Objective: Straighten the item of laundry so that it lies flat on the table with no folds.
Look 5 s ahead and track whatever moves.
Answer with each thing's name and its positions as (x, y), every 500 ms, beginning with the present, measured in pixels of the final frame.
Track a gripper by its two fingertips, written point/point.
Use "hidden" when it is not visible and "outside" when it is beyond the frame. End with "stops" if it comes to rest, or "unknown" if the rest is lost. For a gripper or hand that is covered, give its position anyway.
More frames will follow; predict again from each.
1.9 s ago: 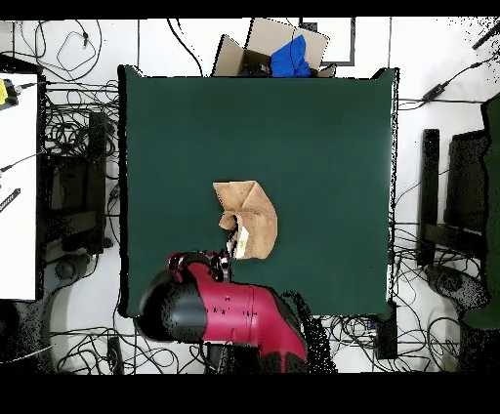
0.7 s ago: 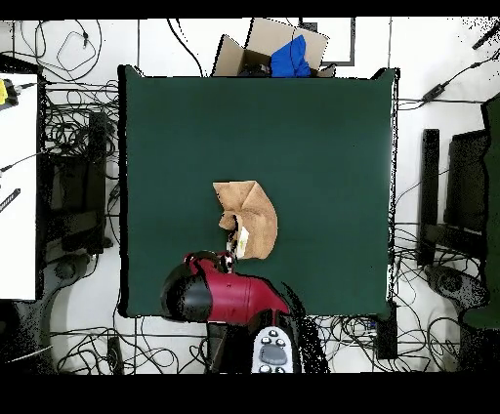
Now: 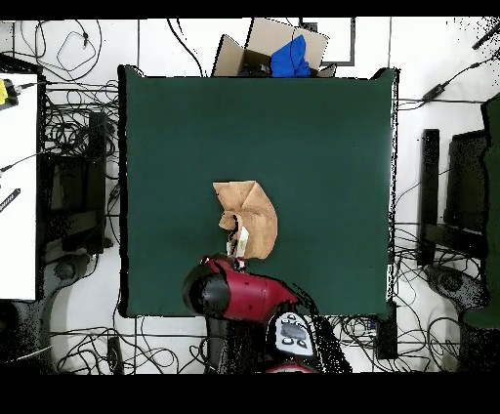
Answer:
gripper: (222, 258)/(237, 258) (223, 264)/(237, 264) (221, 267)/(235, 267) (218, 270)/(232, 269) (218, 262)/(232, 262) (218, 258)/(233, 259) (220, 249)/(234, 249) (221, 237)/(236, 237) (224, 237)/(239, 237) (234, 238)/(250, 240) (241, 237)/(257, 238)

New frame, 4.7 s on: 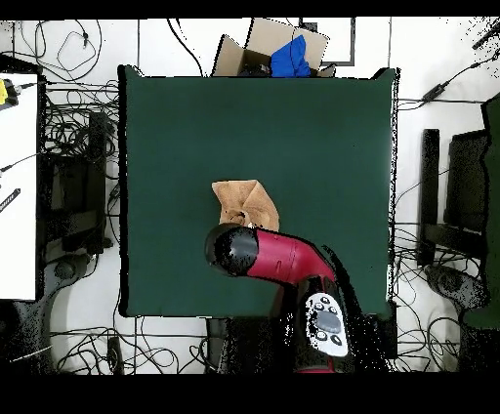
gripper: (237, 240)/(253, 241) (243, 234)/(259, 234) (244, 229)/(259, 229) (238, 231)/(253, 231) (232, 232)/(247, 231) (232, 231)/(247, 230) (236, 232)/(248, 231) (243, 230)/(244, 230) (244, 229)/(245, 229) (257, 227)/(257, 227) (262, 232)/(263, 232)

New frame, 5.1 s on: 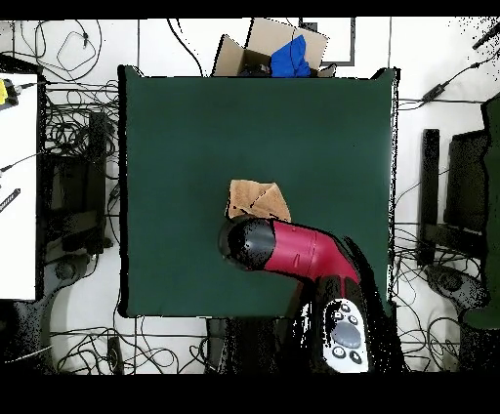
tan towel: (257, 220) (258, 224) (282, 227) (310, 233) (316, 235) (318, 241) (327, 246) (327, 232) (316, 231) (306, 232) (298, 235)
gripper: (262, 233)/(263, 233) (265, 238)/(265, 238) (293, 240)/(293, 240) (323, 250)/(324, 250) (324, 248)/(324, 248) (327, 253)/(327, 253) (335, 259)/(336, 259) (338, 242)/(338, 242) (323, 239)/(324, 239) (307, 240)/(307, 240) (300, 247)/(301, 247)

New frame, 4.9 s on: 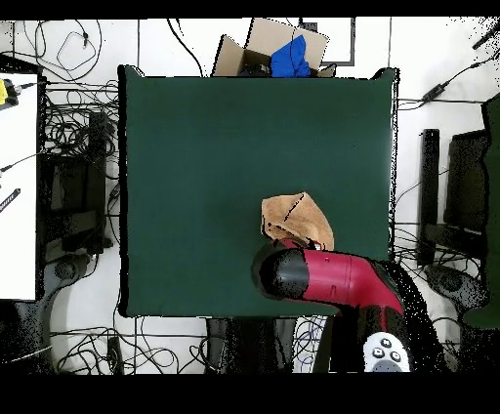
tan towel: (298, 235) (297, 235) (295, 230) stops
gripper: (301, 246)/(302, 246) (302, 246)/(302, 246) (299, 242)/(300, 242) (290, 244)/(305, 243) (292, 242)/(308, 241) (290, 243)/(305, 242) (281, 252)/(296, 251) (279, 257)/(294, 256) (278, 258)/(293, 258) (276, 256)/(291, 255) (284, 248)/(299, 247)

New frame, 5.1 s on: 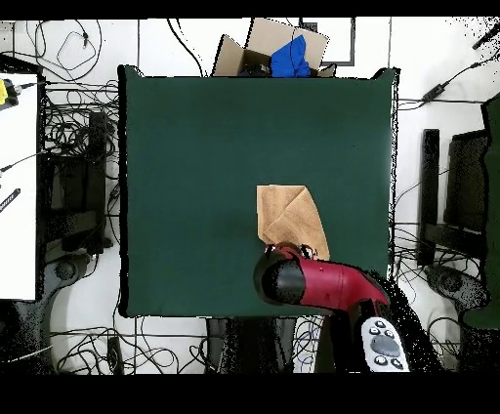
gripper: (286, 247)/(301, 246) (297, 240)/(313, 240) (292, 245)/(307, 245) (288, 247)/(303, 247) (285, 249)/(301, 248) (277, 253)/(293, 252) (265, 257)/(280, 254) (265, 263)/(279, 258) (282, 262)/(297, 258) (293, 263)/(308, 260) (287, 255)/(302, 252)

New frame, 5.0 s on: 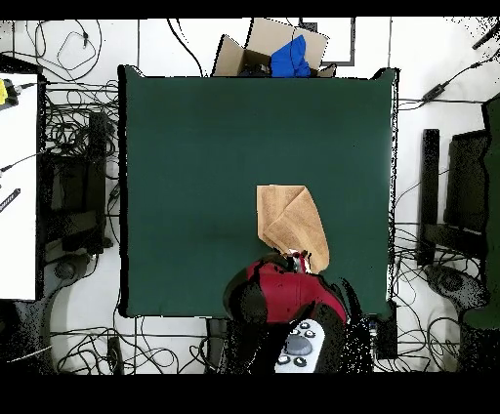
gripper: (287, 255)/(302, 252) (279, 255)/(293, 253) (279, 260)/(293, 258) (278, 255)/(292, 253) (281, 255)/(295, 254) (289, 256)/(304, 255) (294, 255)/(308, 254) (296, 255)/(308, 255) (304, 253)/(304, 253) (303, 252)/(304, 252) (307, 250)/(307, 250)

